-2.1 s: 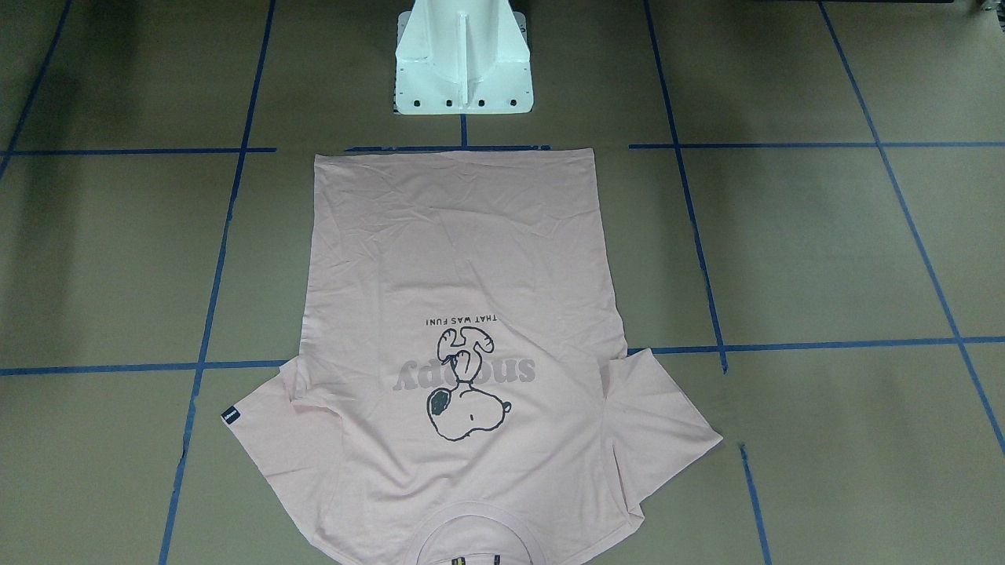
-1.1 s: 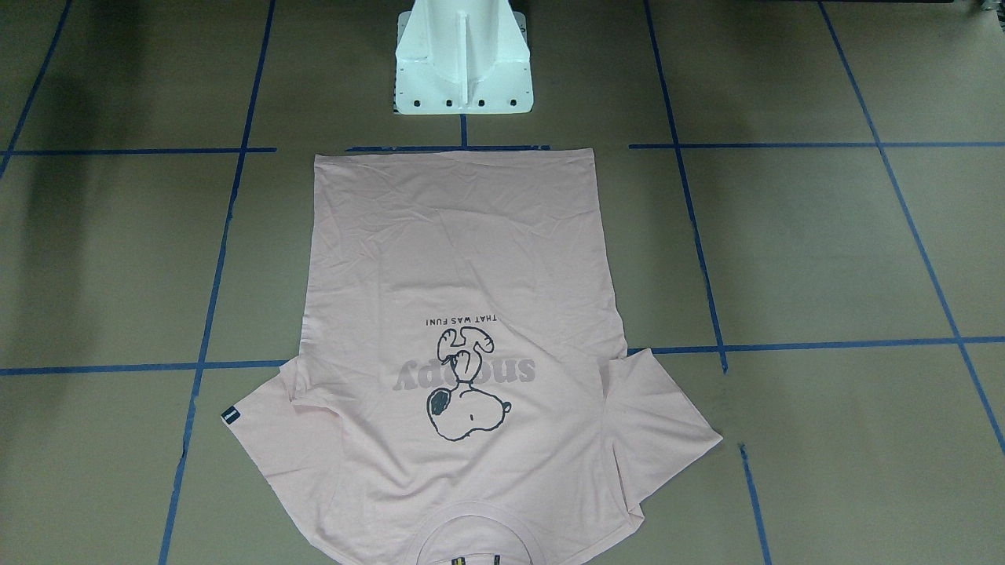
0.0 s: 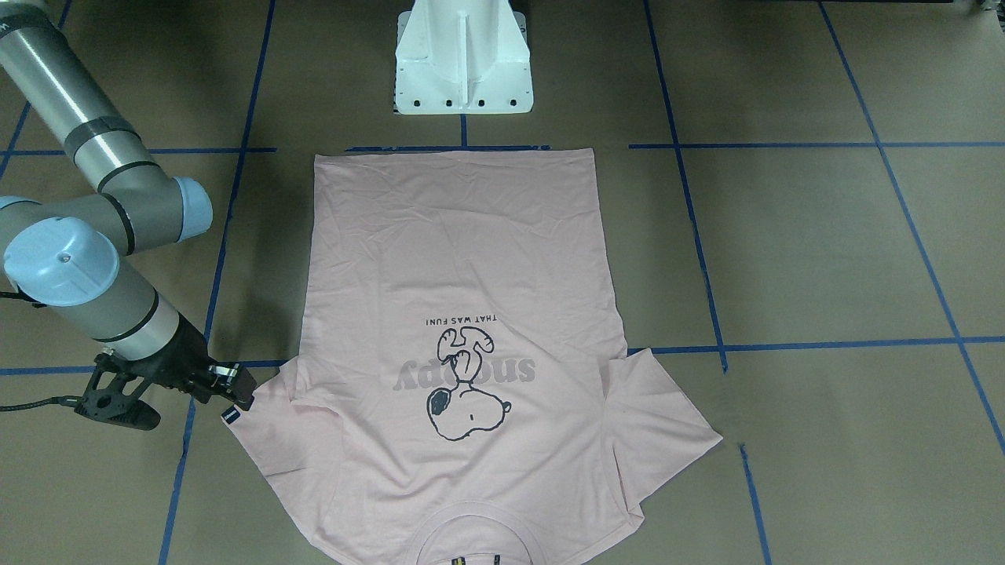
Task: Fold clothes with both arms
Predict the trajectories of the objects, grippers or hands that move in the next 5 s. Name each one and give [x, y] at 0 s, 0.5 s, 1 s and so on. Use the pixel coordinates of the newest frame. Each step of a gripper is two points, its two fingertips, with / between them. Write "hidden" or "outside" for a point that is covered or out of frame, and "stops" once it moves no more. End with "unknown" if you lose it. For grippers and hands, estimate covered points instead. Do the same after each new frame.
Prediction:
robot's left gripper: outside outside/[1003, 180] outside/[1001, 179] outside/[1002, 179] outside/[1002, 179] outside/[1001, 179] outside/[1001, 178] outside/[1001, 176] outside/[998, 173] stops
robot's right gripper: [249, 408]/[208, 402] [250, 425]/[213, 417] [253, 422]/[218, 414] [247, 422]/[220, 416] [235, 420]/[235, 420] [235, 421]/[234, 421] [243, 428]/[216, 422] [245, 426]/[214, 419] [236, 423]/[229, 421] [253, 426]/[252, 426] [329, 440]/[328, 439]

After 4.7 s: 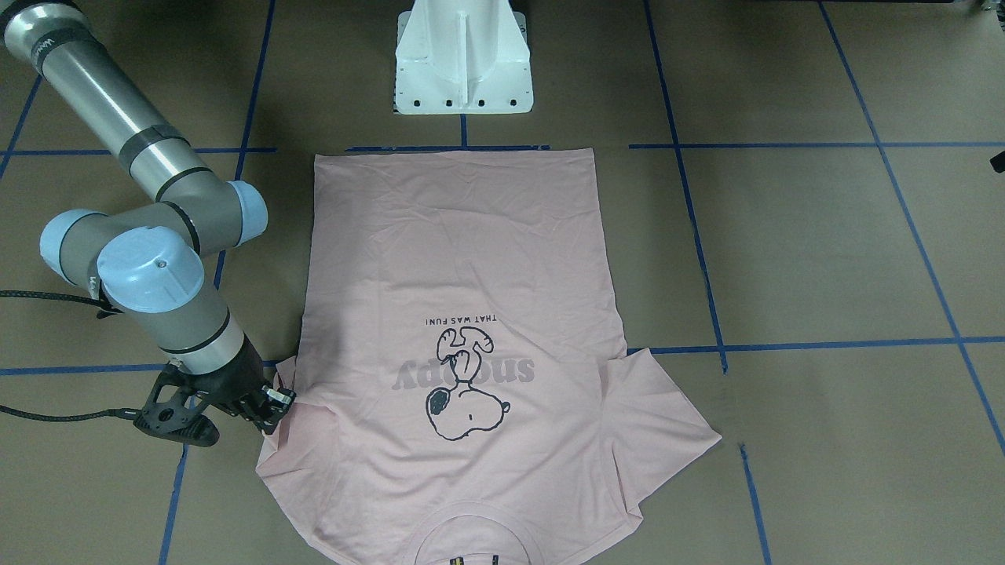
robot's left gripper: outside/[995, 170] outside/[994, 169] outside/[994, 169] outside/[991, 174] [905, 270]/[855, 254] [798, 363]/[741, 361] [742, 407]/[690, 408] [730, 426]/[688, 426] [732, 444]/[694, 445] [713, 449]/[708, 449] [656, 432]/[655, 432]
robot's right gripper: [273, 432]/[271, 431] [357, 442]/[355, 442] [387, 438]/[385, 438] [418, 438]/[384, 432] [390, 411]/[328, 403] [291, 336]/[233, 332] [266, 311]/[210, 307] [264, 312]/[208, 308] [266, 312]/[209, 308] stops

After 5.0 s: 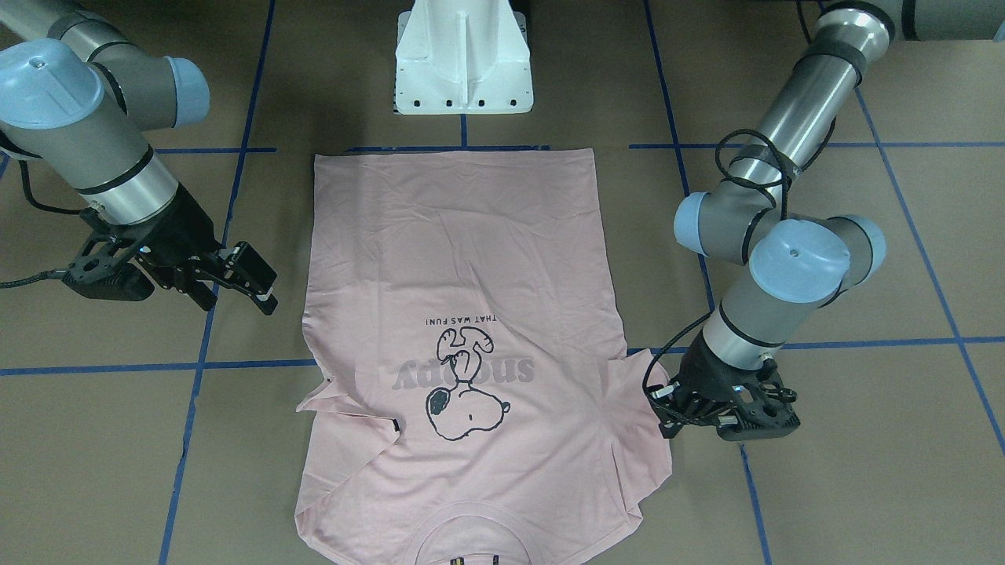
robot's left gripper: [668, 437]/[667, 437] [581, 433]/[580, 433] [575, 453]/[575, 453] [568, 448]/[550, 450] [577, 347]/[533, 342] [597, 299]/[556, 291] [593, 292]/[551, 284] [588, 290]/[546, 281] [587, 289]/[545, 281] [583, 278]/[542, 272] [570, 195]/[532, 197]
robot's right gripper: [273, 312]/[216, 309] [273, 313]/[215, 311] [276, 315]/[218, 312] [296, 310]/[241, 305] [353, 258]/[306, 249] [361, 190]/[323, 178] [355, 170]/[322, 156] [347, 170]/[316, 156] [336, 170]/[319, 162] [329, 161]/[328, 161] [331, 157]/[330, 156]

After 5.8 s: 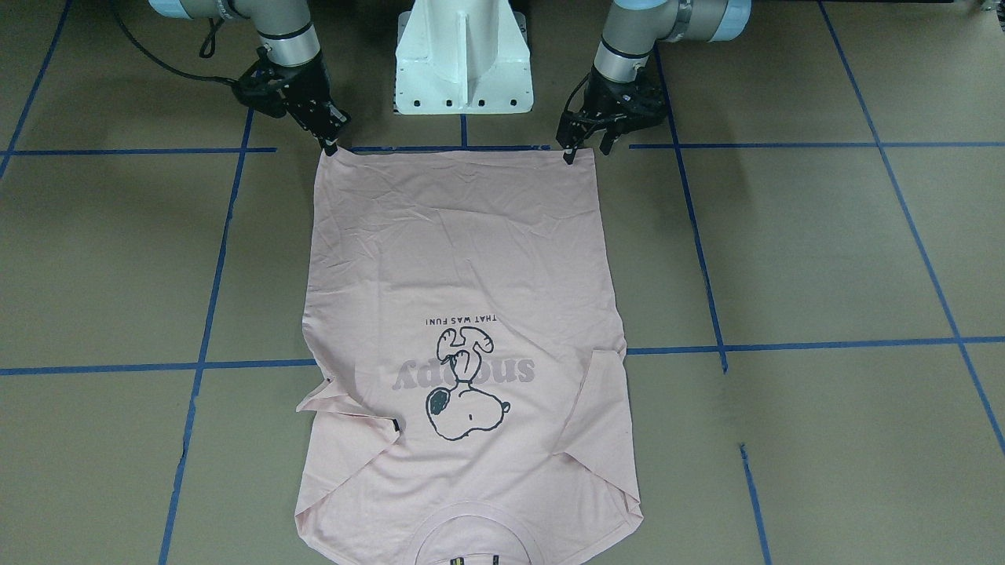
pink Snoopy T-shirt: [463, 369] [463, 364] [463, 358] [463, 353] [458, 350] [454, 348] [454, 361] [455, 375] [455, 388] stops
robot's left gripper: [601, 157]/[567, 165] [599, 159]/[570, 166] [585, 162]/[579, 163] [570, 138]/[569, 139] [565, 101]/[564, 101] [575, 202]/[574, 203] [613, 290]/[612, 291] [623, 373]/[622, 373] [640, 406]/[639, 406] [632, 408]/[629, 409] [632, 403]/[613, 409]
robot's right gripper: [331, 156]/[331, 155] [332, 156]/[331, 155] [333, 155]/[332, 155] [330, 134]/[329, 133] [314, 102]/[314, 102] [315, 210]/[314, 210] [276, 311]/[275, 311] [283, 412]/[282, 411] [281, 454]/[280, 453] [296, 454]/[291, 451] [313, 435]/[279, 422]

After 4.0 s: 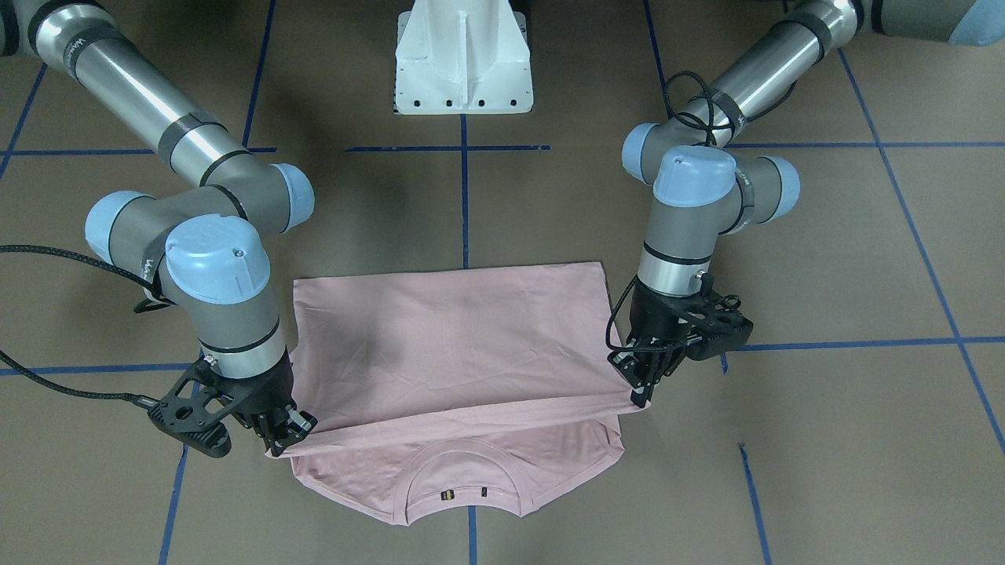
pink Snoopy T-shirt: [455, 388] [455, 388] [455, 388] [455, 388] [455, 388] [452, 383] [448, 377] [427, 337] [382, 249] [380, 239] [378, 229]
robot's left gripper: [640, 406]/[639, 406] [633, 408]/[629, 409] [632, 403]/[613, 409] [635, 396]/[615, 401] [635, 394]/[616, 399] [635, 394]/[616, 399] [634, 394]/[615, 399] [632, 392]/[612, 397] [614, 379]/[593, 383] [564, 326]/[545, 329] [556, 272]/[538, 275]
robot's right gripper: [281, 453]/[280, 453] [295, 454]/[291, 451] [313, 437]/[279, 424] [310, 334]/[278, 321] [308, 298]/[278, 284] [312, 292]/[290, 282] [304, 285]/[304, 284] [302, 202]/[301, 202] [322, 95]/[322, 94] [334, 62]/[332, 62] [366, 66]/[329, 65]

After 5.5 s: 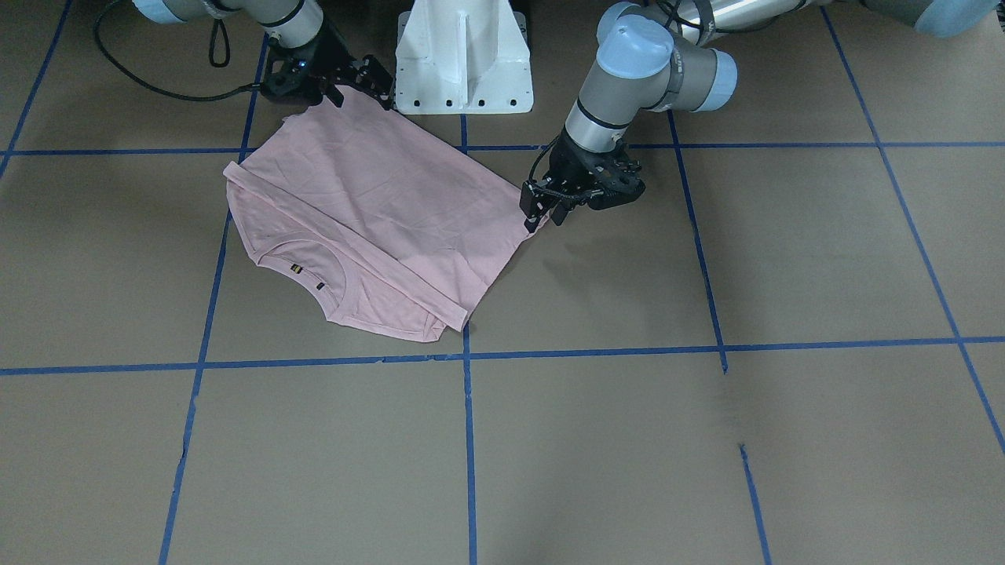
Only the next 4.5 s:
pink Snoopy T-shirt: [377, 218] [377, 218] [377, 218] [377, 218] [412, 254] [448, 291] [476, 320] stops
robot's left gripper: [552, 226]/[529, 231] [556, 215]/[530, 222] [555, 214]/[531, 222] [546, 219]/[546, 219] [569, 240]/[568, 240] [591, 364]/[590, 364] [610, 448]/[609, 448] [612, 390]/[588, 395] [602, 374]/[578, 380] [602, 374]/[577, 379]
robot's right gripper: [389, 109]/[344, 107] [380, 132]/[335, 129] [376, 141]/[331, 138] [375, 144]/[330, 140] [375, 145]/[330, 141] [377, 147]/[332, 144] [386, 159]/[344, 158] [425, 188]/[385, 181] [423, 200]/[389, 188] [414, 202]/[386, 191]

